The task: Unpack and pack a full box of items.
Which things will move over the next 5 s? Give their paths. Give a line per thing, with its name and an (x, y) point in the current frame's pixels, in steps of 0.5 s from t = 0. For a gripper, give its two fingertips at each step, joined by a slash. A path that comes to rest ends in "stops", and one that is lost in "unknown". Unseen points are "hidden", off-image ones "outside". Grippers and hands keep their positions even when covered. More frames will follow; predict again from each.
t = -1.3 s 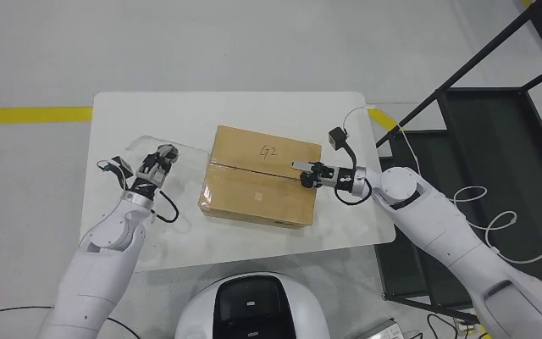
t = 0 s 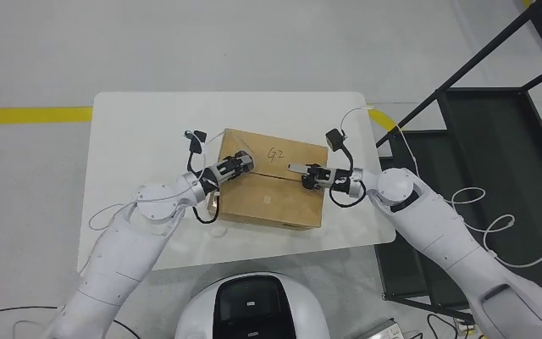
clear packing tape strip: (232, 149) (237, 149) (242, 149) (264, 174) (274, 180) stops
robot's left gripper: (253, 157)/(253, 156) (259, 165)/(259, 165) (252, 174)/(271, 163) (270, 173)/(293, 164) (289, 171)/(312, 160) (310, 181)/(336, 173) (324, 179)/(347, 168) (277, 156)/(292, 144) (192, 143)/(197, 123) (167, 146)/(166, 122) (167, 146)/(166, 122)
robot's right gripper: (290, 165)/(299, 178) (293, 160)/(302, 173) (356, 128)/(349, 150) (371, 128)/(361, 151) (385, 127)/(373, 151) (394, 127)/(380, 151) (409, 128)/(393, 154) (385, 125)/(373, 149) (378, 118)/(367, 141) stops

